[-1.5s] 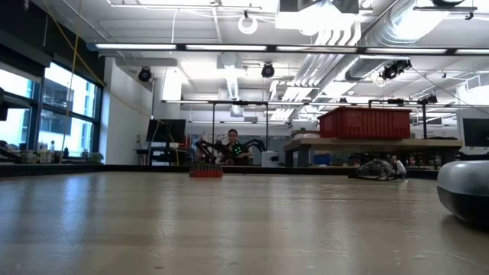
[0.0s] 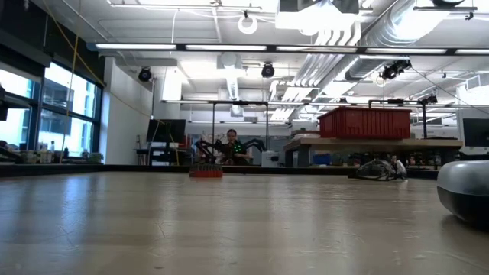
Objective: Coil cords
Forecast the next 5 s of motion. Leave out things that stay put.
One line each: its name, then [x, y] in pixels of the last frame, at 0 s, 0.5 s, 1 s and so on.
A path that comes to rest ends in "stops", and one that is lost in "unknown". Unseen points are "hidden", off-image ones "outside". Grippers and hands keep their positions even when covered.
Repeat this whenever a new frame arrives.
black cord: hidden hidden hidden hidden hidden hidden [330, 4] [242, 21] hidden hidden hidden

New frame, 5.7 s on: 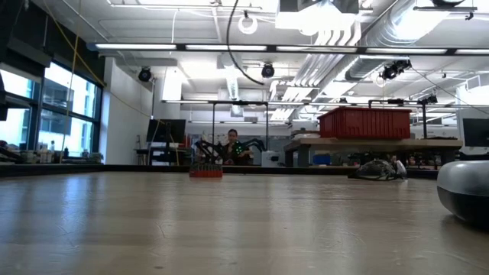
black cord: [228, 44] [294, 44] [251, 42] [235, 63] [242, 64] [234, 60] [238, 65] hidden [231, 10] hidden [232, 21]

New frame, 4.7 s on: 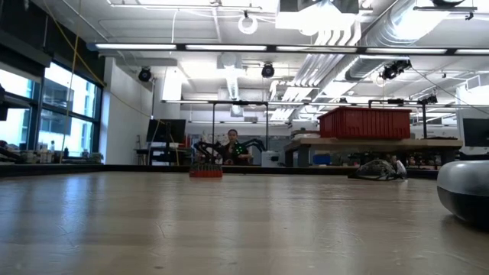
black cord: hidden [234, 18] [240, 11] [244, 6] hidden hidden hidden hidden hidden hidden hidden

